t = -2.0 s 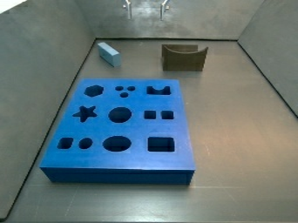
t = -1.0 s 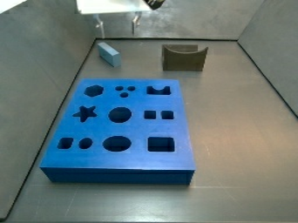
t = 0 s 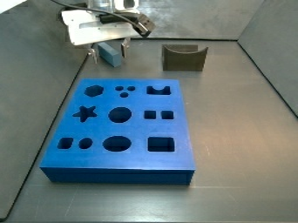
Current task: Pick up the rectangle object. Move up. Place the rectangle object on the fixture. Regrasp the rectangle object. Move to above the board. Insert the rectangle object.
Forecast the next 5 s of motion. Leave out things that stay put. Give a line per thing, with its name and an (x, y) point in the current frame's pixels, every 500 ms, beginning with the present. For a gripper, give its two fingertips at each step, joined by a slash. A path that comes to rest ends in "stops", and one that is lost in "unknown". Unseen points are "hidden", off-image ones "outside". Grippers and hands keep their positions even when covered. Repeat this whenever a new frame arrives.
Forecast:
light blue rectangular block: (109, 54) (108, 55) (108, 56) (110, 56) (109, 45) (108, 35) (108, 23) (108, 12) (108, 0) (123, 3) (139, 5)
gripper: (123, 58)/(99, 63) (117, 62)/(106, 65) (117, 63)/(106, 66) (118, 63)/(108, 66) (118, 53)/(106, 56) (118, 44)/(106, 47) (116, 30)/(104, 32) (114, 12)/(100, 14) (116, 4)/(102, 6) (133, 10)/(118, 12) (150, 14)/(135, 16)

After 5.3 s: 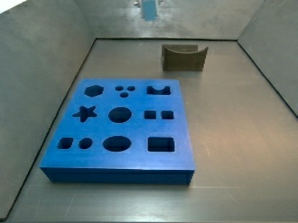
light blue rectangular block: (149, 7) (161, 5) (174, 3) (184, 1) (187, 4) (186, 12) (186, 31) (185, 45) (184, 45) stops
gripper: (160, 15)/(145, 18) (173, 7)/(159, 9) (184, 5)/(170, 7) (195, 5)/(180, 7) (197, 6)/(183, 6) (196, 14)/(181, 15) (193, 38)/(180, 38) (193, 50)/(180, 49) (201, 47)/(173, 46) (206, 26)/(176, 25) (212, 5)/(179, 3)

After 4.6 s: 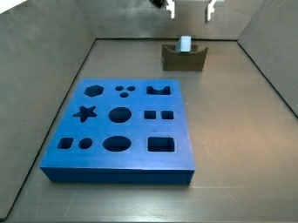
gripper: (207, 22)/(176, 21) (214, 1)/outside (215, 2)/outside (214, 3)/outside (212, 4)/outside (211, 3)/outside (210, 2)/outside outside outside outside outside

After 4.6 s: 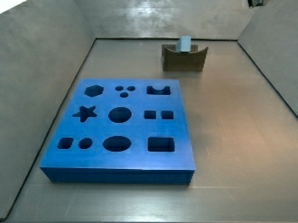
light blue rectangular block: (183, 47) (183, 47) (183, 47) (183, 47) hidden hidden (179, 20) (176, 0) hidden (168, 0) (158, 20)
gripper: outside outside (202, 12)/(171, 10) (198, 34)/(170, 34) (196, 49)/(170, 50) (187, 49)/(175, 50) (186, 27)/(173, 27) outside outside outside (170, 21)/(148, 20)

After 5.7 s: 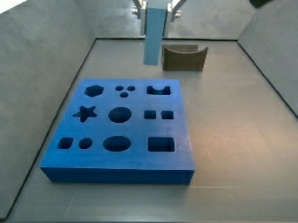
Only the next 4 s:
light blue rectangular block: (154, 33) (150, 34) (147, 37) (148, 40) (148, 56) (147, 77) (146, 95) hidden hidden
gripper: (167, 36)/(144, 34) (167, 37)/(143, 35) (160, 38)/(136, 34) (158, 45)/(137, 39) (157, 61)/(138, 53) (151, 84)/(137, 73) (146, 107)/(137, 92) (147, 130)/(143, 111) (163, 134)/(160, 115)

